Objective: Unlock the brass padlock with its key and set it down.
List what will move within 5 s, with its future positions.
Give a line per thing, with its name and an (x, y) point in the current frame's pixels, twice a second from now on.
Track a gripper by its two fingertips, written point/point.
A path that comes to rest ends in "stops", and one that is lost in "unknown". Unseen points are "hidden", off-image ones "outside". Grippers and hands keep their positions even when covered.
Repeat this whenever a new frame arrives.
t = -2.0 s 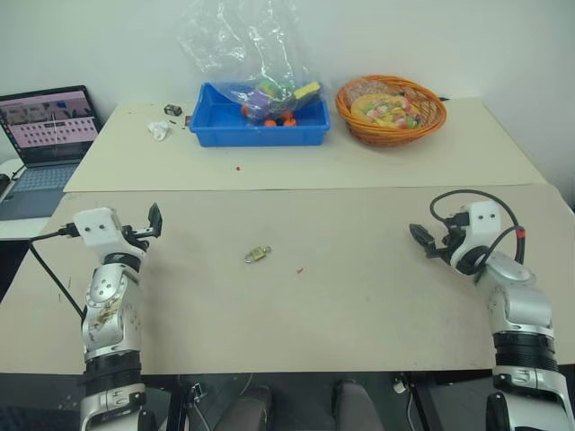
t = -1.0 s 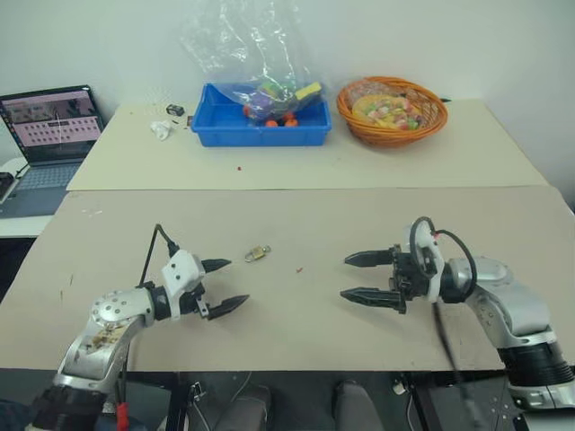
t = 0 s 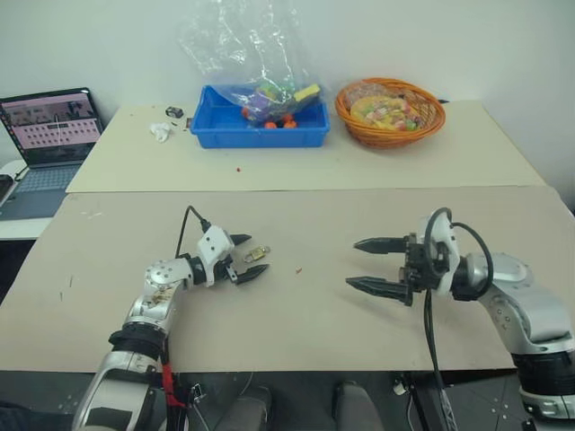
brass padlock: (254, 255) (254, 255) (254, 255) (254, 256) (254, 257) (259, 229) (280, 241) (288, 245) stops
small metal key: (266, 250) (266, 250) (266, 250) (266, 250) (265, 252) (269, 225) (296, 236) (306, 243) stops
left gripper: (252, 236)/(270, 265) (248, 243)/(265, 272) (246, 244)/(265, 272) (249, 244)/(265, 266) (256, 251)/(263, 260) (263, 219)/(268, 233) (287, 230)/(292, 243) (296, 235)/(299, 251) stops
right gripper: (353, 246)/(345, 280) (352, 240)/(342, 273) (352, 235)/(341, 268) (352, 234)/(340, 266) (352, 233)/(340, 265) (339, 224)/(321, 248) (319, 234)/(317, 257) (315, 236)/(313, 254) (305, 238)/(304, 242) (301, 236)/(300, 239) (301, 229)/(299, 237)

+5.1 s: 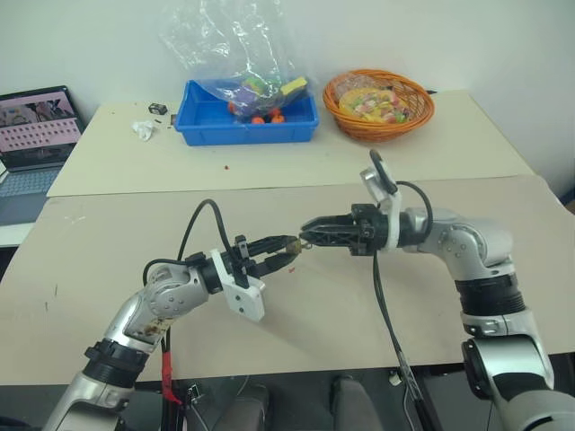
right gripper: (301, 228)/(299, 236) (301, 236)/(299, 244) (301, 240)/(299, 248) (302, 243)/(300, 250) (302, 243)/(301, 247) (300, 245)/(300, 248) (298, 245)/(297, 249) (296, 246)/(295, 250) (293, 250)/(291, 252) (294, 253)/(292, 256) (291, 253)/(289, 257)

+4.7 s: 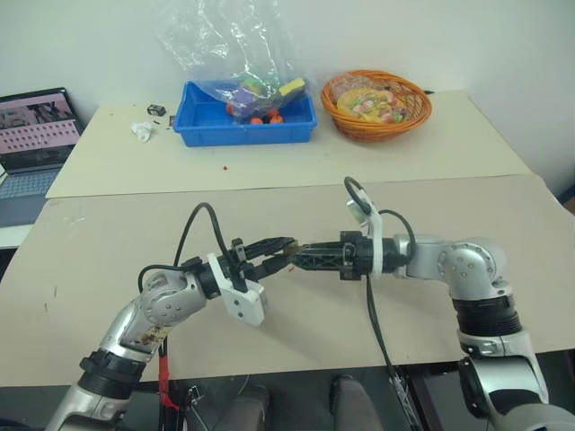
brass padlock: (287, 248) (286, 247) (285, 246) (285, 246) (285, 247) (286, 248) (283, 249) (290, 246) (298, 244) stops
small metal key: (304, 250) (303, 249) (302, 247) (302, 247) (302, 247) (303, 248) (301, 248) (308, 245) (315, 243) stops
left gripper: (295, 239)/(296, 254) (294, 238)/(295, 254) (293, 237)/(294, 253) (293, 236)/(294, 253) (294, 237)/(295, 254) (295, 238)/(296, 254) (294, 230)/(298, 260) (292, 229)/(294, 250) (289, 228)/(291, 239) (286, 225)/(286, 229) (287, 228)/(287, 232)
right gripper: (291, 254)/(289, 259) (290, 252)/(289, 256) (290, 250)/(289, 253) (289, 248)/(288, 251) (288, 247)/(286, 250) (287, 246)/(285, 249) (286, 246)/(284, 249) (293, 243)/(291, 246) (300, 241)/(299, 244) stops

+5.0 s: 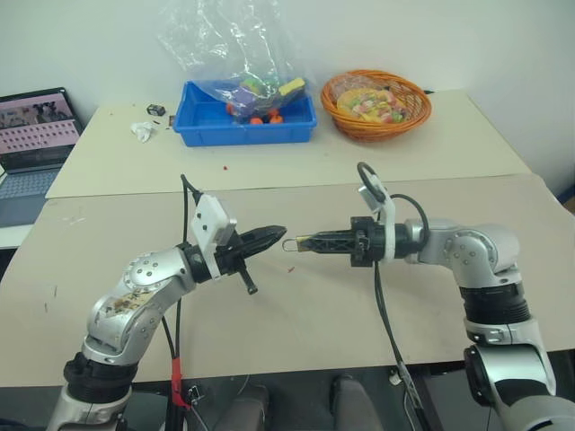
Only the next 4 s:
brass padlock: (299, 244) (295, 238) (293, 232) (291, 227) (298, 217) (312, 234) (312, 277) stops
small metal key: (316, 243) (312, 237) (310, 231) (308, 225) (316, 213) (328, 231) (325, 274) stops
left gripper: (287, 228)/(287, 232) (287, 228)/(287, 231) (287, 227)/(287, 231) (287, 227)/(287, 231) (279, 236)/(279, 239) (272, 251)/(272, 254) (279, 254)/(279, 257) (277, 261)/(277, 264) (274, 267)/(275, 271)
right gripper: (302, 242)/(300, 244) (298, 235)/(296, 238) (295, 230)/(293, 233) (294, 223)/(292, 226) (302, 211)/(300, 214) (314, 229)/(312, 232) (316, 270)/(313, 275) (342, 256)/(330, 266) (369, 243)/(348, 257)

